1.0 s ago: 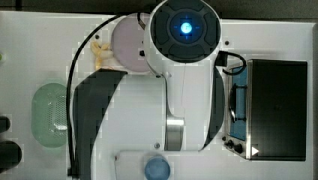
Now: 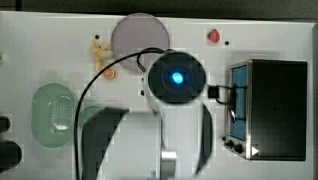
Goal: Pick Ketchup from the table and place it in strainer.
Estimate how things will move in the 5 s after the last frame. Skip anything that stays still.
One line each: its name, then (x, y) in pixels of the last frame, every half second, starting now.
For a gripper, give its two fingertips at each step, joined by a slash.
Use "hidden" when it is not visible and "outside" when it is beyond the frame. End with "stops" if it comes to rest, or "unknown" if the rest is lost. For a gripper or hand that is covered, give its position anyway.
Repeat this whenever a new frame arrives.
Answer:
red ketchup bottle: (157, 98) hidden (157, 98) (157, 98) (159, 97) (163, 96) (165, 96) (143, 91) (108, 98) (75, 105) (55, 111)
gripper: (177, 111)/(154, 88) (174, 107)/(150, 102) (175, 100)/(151, 101) (175, 104)/(153, 106) (167, 112)/(151, 114) (169, 106)/(154, 107) (174, 112)/(157, 114) (153, 107)/(132, 110) (110, 113)/(90, 117) (69, 118)/(49, 120) (52, 130)/(34, 129)

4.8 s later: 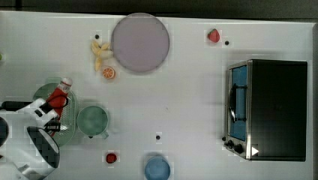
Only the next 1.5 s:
red ketchup bottle: (55, 110) (56, 113) (61, 116) (61, 117)
gripper: (54, 126)/(35, 125) (54, 132)/(35, 131) (59, 129)/(34, 126) (57, 114)/(30, 106)

